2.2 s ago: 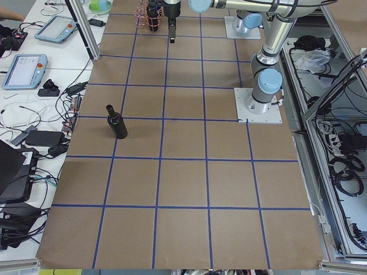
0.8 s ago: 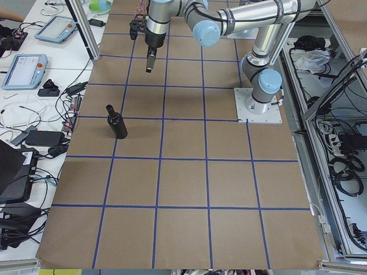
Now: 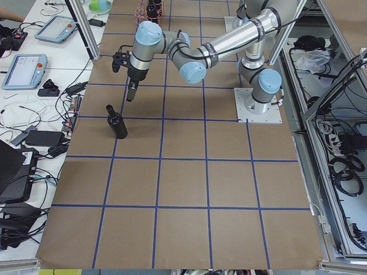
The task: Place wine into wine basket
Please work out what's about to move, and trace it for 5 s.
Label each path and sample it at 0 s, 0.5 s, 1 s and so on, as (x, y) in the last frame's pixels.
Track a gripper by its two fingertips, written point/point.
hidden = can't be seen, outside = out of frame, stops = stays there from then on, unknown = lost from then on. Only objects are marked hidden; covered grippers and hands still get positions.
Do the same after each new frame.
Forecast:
dark wine bottle: (118, 123) (118, 123) (118, 123) (118, 123) (118, 123) (118, 123) (118, 124) (118, 124) (118, 123) (120, 115) (126, 102)
robot's left gripper: (127, 104)/(131, 90) (119, 114)/(124, 100) (111, 117)/(117, 103) (109, 116)/(115, 103) (109, 114)/(114, 103) (109, 114)/(113, 105) (109, 116)/(113, 107) (109, 114)/(112, 107) (109, 114)/(111, 109) (109, 111)/(111, 105) (118, 90)/(119, 85)

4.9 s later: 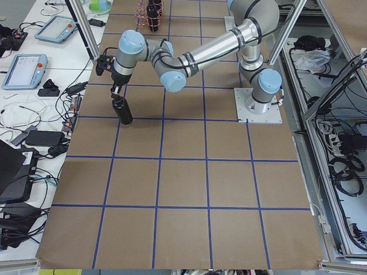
dark wine bottle: (122, 109) (139, 81) (151, 68) (162, 57) (164, 57) (165, 57) (166, 58) (168, 60) stops
robot's left gripper: (114, 97)/(116, 91) (132, 68)/(132, 64) (147, 44)/(146, 40) (161, 41)/(159, 38) (164, 40)/(162, 37) (166, 41)/(163, 38) (165, 44)/(163, 40) (167, 47)/(165, 44) stops

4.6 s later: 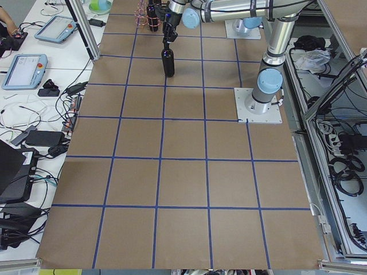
robot's left gripper: (166, 46)/(164, 43) (166, 47)/(163, 44) (165, 46)/(163, 43) (165, 46)/(163, 43) (166, 47)/(163, 43) (166, 44)/(162, 37) (164, 34)/(162, 26) (164, 41)/(166, 29) (165, 45)/(170, 33) (167, 56)/(171, 42) (168, 61)/(171, 47)
robot's right gripper: outside outside outside outside outside outside outside outside (164, 13)/(164, 4) (169, 23)/(171, 14) (171, 37)/(172, 28)

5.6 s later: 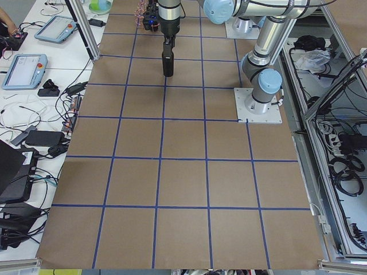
dark wine bottle: (168, 61) (168, 61) (168, 61) (168, 61) (168, 60) (167, 59) (166, 49) (165, 27) hidden hidden hidden
robot's left gripper: (169, 61)/(172, 48) (169, 61)/(172, 47) (169, 61)/(172, 47) (170, 61)/(173, 47) (170, 61)/(173, 47) (170, 61)/(173, 47) (170, 57)/(173, 43) (172, 42)/(172, 29) (173, 30)/(173, 19) (173, 29)/(174, 19) (170, 30)/(171, 19)
robot's right gripper: (167, 48)/(167, 39) (166, 51)/(167, 42) (166, 51)/(166, 43) (166, 50)/(167, 44) (166, 50)/(167, 46) (166, 50)/(167, 47) (164, 42)/(164, 38) (163, 8)/(163, 5) outside outside outside

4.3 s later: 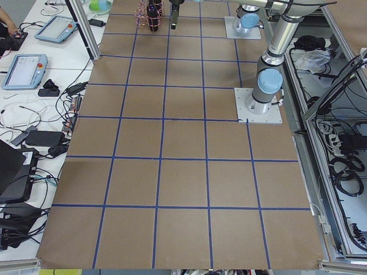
dark wine bottle: hidden hidden hidden hidden (154, 3) (154, 4) (154, 5) (154, 5) (154, 7) (154, 9) (154, 10)
robot's left gripper: (173, 29)/(173, 19) (172, 29)/(173, 18) (169, 33)/(170, 21) (170, 35)/(171, 23) (171, 36)/(172, 24) stops

